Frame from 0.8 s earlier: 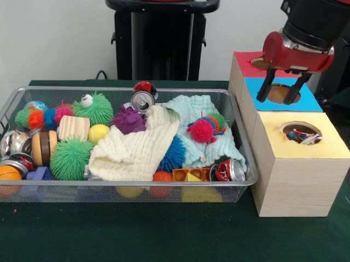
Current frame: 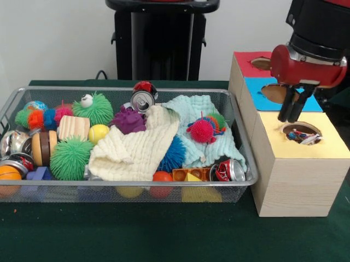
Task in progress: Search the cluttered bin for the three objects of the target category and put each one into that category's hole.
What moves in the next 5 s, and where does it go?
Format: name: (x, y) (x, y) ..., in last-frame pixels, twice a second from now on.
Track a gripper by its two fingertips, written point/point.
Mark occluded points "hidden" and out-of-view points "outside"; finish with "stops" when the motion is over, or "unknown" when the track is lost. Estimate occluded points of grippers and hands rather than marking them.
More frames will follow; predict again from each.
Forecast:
gripper: (288, 121)/(281, 120) (309, 137)/(309, 137) (317, 134)/(317, 134) (292, 110)/(292, 110) (291, 117)/(291, 117) (301, 123)/(301, 123) (315, 129)/(315, 129) (326, 129)/(326, 129) (321, 127)/(321, 127) (311, 126)/(311, 126) (308, 128)/(308, 128)

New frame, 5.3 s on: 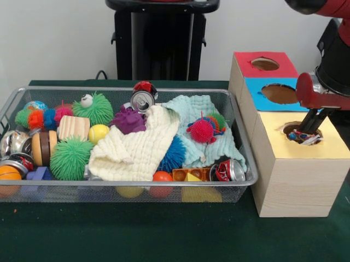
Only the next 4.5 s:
multicolored stringy toy: (304, 139) (305, 143) hidden hidden hidden (300, 146) stops
gripper: (304, 131)/(304, 131) (302, 139)/(302, 139) (298, 158)/(298, 158) (290, 158)/(290, 158) (288, 149)/(288, 149) (291, 131)/(291, 131) (292, 103)/(292, 103) (280, 81)/(280, 81) (248, 71)/(248, 71) (226, 73)/(226, 73)

